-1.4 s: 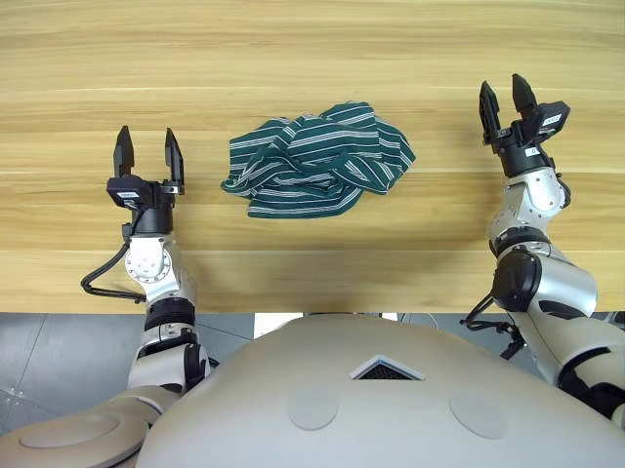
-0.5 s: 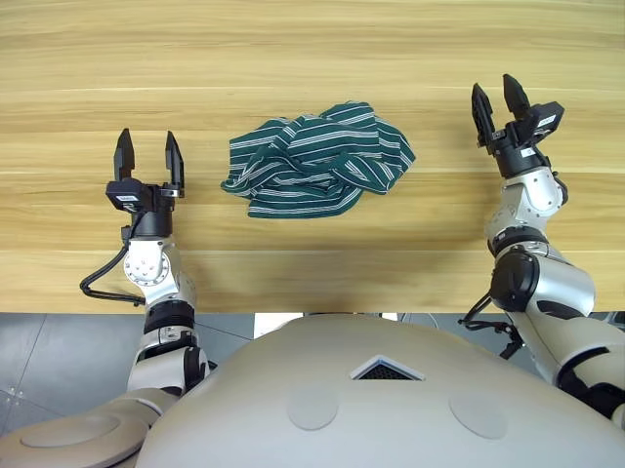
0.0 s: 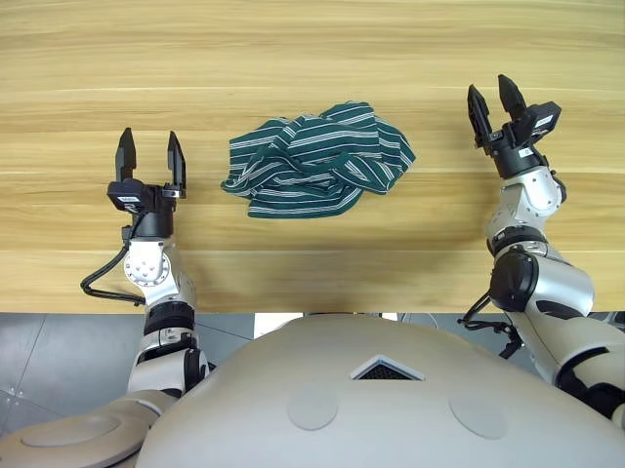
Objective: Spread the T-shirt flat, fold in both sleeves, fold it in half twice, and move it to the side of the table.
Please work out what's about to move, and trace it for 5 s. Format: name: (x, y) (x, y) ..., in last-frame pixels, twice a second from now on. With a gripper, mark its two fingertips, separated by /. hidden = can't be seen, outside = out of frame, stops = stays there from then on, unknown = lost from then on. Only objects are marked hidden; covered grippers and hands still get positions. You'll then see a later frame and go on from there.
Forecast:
green striped T-shirt: (318, 162) (318, 162) (318, 162) (318, 162) (318, 162) (318, 162) (318, 161) (316, 138) (315, 86) (312, 21) (332, 16)
left gripper: (128, 127)/(172, 131) (158, 133)/(195, 148) (188, 139)/(219, 166) (215, 148)/(239, 183) (229, 166)/(248, 199) (239, 185)/(252, 206) (239, 183)/(245, 189) (234, 162)/(238, 166) outside outside outside
right gripper: (500, 74)/(471, 85) (461, 106)/(441, 123) (422, 137)/(412, 161) (390, 164)/(388, 191) (387, 170)/(386, 184) (384, 172)/(384, 179) (387, 163)/(387, 170) (393, 153)/(393, 160) outside outside outside

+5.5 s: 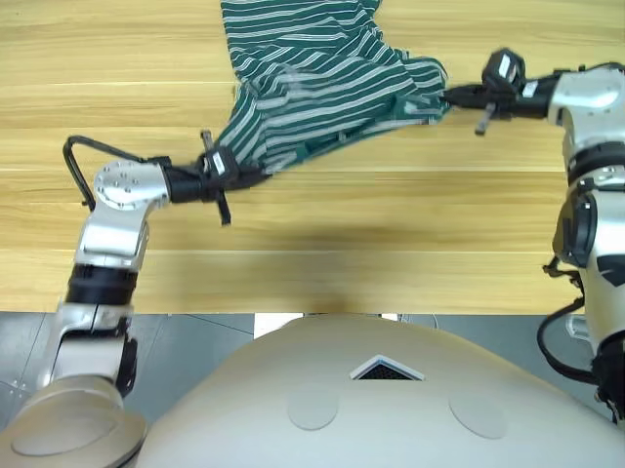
green striped T-shirt: (317, 76) (323, 140) (330, 151) (330, 157) (329, 151) (328, 147) (328, 147) (329, 148) (329, 149) (334, 147) (338, 146)
left gripper: (268, 169)/(271, 175) (263, 235)/(263, 241) (241, 197)/(250, 209) (200, 180)/(217, 188) (199, 195)/(214, 199) (203, 200)/(218, 201) (213, 191)/(228, 192) (220, 188)/(234, 188) (218, 183)/(228, 182) (259, 188)/(266, 190) (288, 191)/(296, 196)
right gripper: (441, 94)/(441, 98) (437, 186)/(438, 196) (400, 159)/(400, 186) (340, 145)/(339, 180) (317, 136)/(314, 168) (304, 119)/(298, 153) (331, 120)/(325, 155) (382, 153)/(376, 182) (393, 159)/(385, 187) (394, 158)/(386, 187) (413, 164)/(403, 190)

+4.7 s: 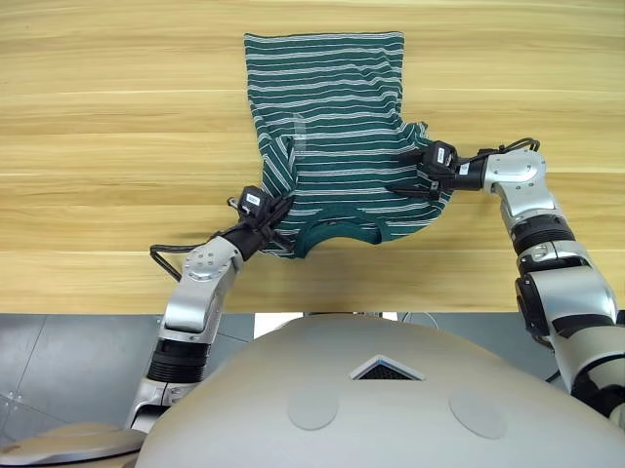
left gripper: (288, 194)/(294, 197) (288, 189)/(298, 195) (289, 184)/(302, 193) (289, 179)/(305, 191) (287, 177)/(303, 188) (286, 176)/(303, 187) (287, 175)/(303, 186) (288, 175)/(304, 186) (291, 176)/(307, 187) (292, 177)/(309, 188) (294, 177)/(311, 189)
right gripper: (394, 158)/(386, 187) (426, 168)/(414, 192) (459, 179)/(443, 198) (480, 185)/(461, 198) (450, 172)/(437, 181) (440, 164)/(430, 170) (416, 174)/(410, 178) (380, 196)/(377, 207) (389, 173)/(382, 198) (406, 147)/(395, 178) (404, 146)/(398, 175)

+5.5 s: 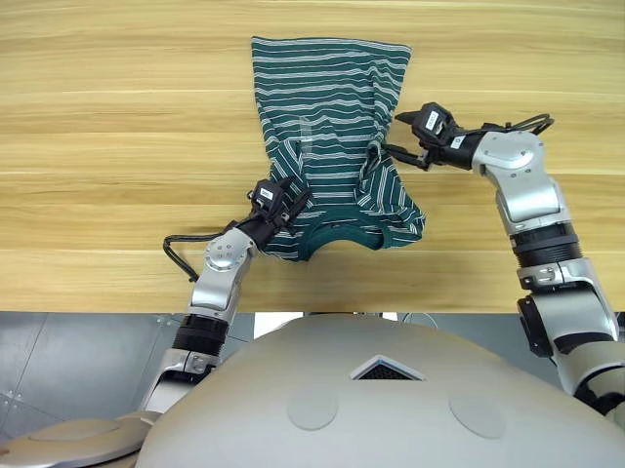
green striped T-shirt: (332, 145) (332, 144) (328, 146) (327, 148) (328, 149) (327, 149) (326, 148) (326, 156) (327, 176) (334, 176) (344, 163)
left gripper: (294, 177)/(311, 189) (296, 179)/(313, 192) (271, 151)/(291, 165) (240, 155)/(259, 175) (213, 201)/(228, 227) (231, 208)/(240, 237) (261, 204)/(263, 235) (278, 215)/(276, 241) (277, 247)/(275, 258) (271, 220)/(271, 226) (262, 153)/(265, 163)
right gripper: (394, 117)/(381, 146) (375, 136)/(367, 162) (419, 143)/(407, 182) (433, 154)/(426, 203) (416, 162)/(419, 212) (404, 178)/(408, 220) (392, 195)/(395, 229) (392, 212)/(394, 236) (410, 228)/(413, 242) (418, 199)/(421, 209) (421, 139)/(422, 148)

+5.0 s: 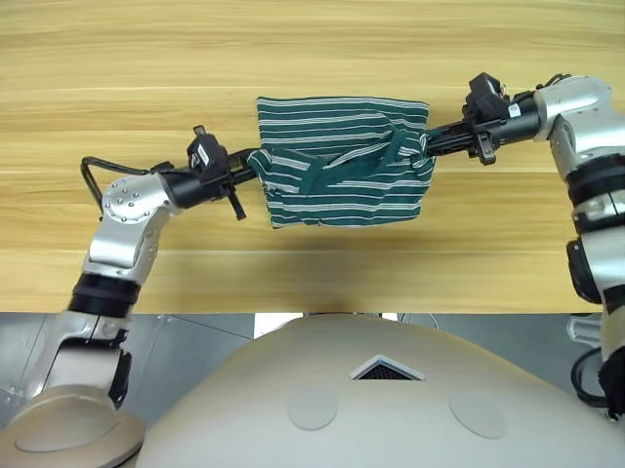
green striped T-shirt: (344, 163) (341, 141) (343, 139) (342, 139) (342, 138) (341, 142) (377, 183) (379, 177) (370, 174) (341, 177) (313, 180)
left gripper: (262, 153)/(265, 163) (256, 114)/(261, 120) (273, 120)/(278, 128) (258, 100)/(277, 110) (229, 70)/(270, 73) (125, 0)/(198, 6) (137, 2)/(209, 14) (150, 4)/(222, 20) (176, 25)/(244, 48) (221, 75)/(278, 107) (265, 126)/(312, 166)
right gripper: (421, 139)/(422, 148) (421, 107)/(421, 115) (412, 114)/(412, 121) (403, 85)/(393, 105) (395, 41)/(378, 68) (285, 131)/(277, 156) (373, 207)/(385, 238) (383, 162)/(383, 189) (386, 134)/(379, 160) (379, 133)/(372, 159) (371, 132)/(365, 159)

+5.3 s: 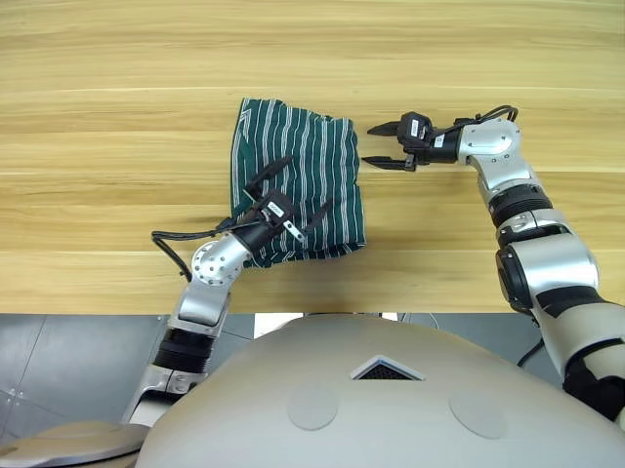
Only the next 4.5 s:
green striped T-shirt: (296, 182) (296, 183) (297, 183) (296, 182) (294, 179) (294, 178) (313, 201) (314, 185) (319, 178) (318, 176)
left gripper: (292, 156)/(332, 201) (239, 182)/(261, 230) (227, 199)/(233, 247) (258, 209)/(256, 244) (262, 230)/(260, 239) (260, 231)/(258, 238) (269, 238)/(265, 248) (266, 177)/(267, 190) (262, 170)/(266, 180) (266, 146)/(274, 173)
right gripper: (367, 132)/(361, 159) (357, 177)/(360, 210) (349, 209)/(355, 239) (347, 215)/(350, 233) (350, 216)/(353, 222) (348, 219)/(351, 225) (389, 223)/(393, 231) (370, 165)/(372, 173) (372, 142)/(374, 150) (369, 140)/(367, 163)

